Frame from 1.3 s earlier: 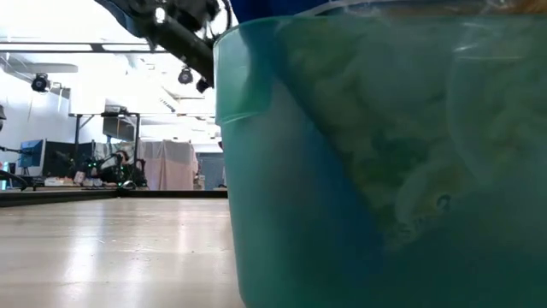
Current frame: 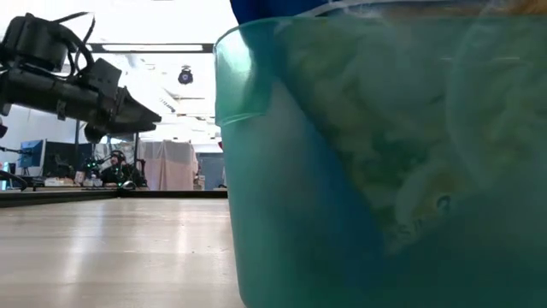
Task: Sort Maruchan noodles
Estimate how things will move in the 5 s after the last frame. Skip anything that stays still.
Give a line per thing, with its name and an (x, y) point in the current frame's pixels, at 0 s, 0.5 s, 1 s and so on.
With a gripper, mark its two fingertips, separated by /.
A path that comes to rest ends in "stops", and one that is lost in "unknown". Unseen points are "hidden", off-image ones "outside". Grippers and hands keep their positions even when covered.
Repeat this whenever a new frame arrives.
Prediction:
black robot gripper: (162, 119)/(156, 127) (162, 120)/(156, 128) (162, 121)/(156, 129) (160, 111)/(155, 119) (156, 93)/(152, 104) (152, 80)/(148, 91) (150, 75)/(146, 87) (150, 78)/(146, 90) (148, 84)/(143, 95) (142, 93)/(133, 101) (140, 93)/(132, 102)

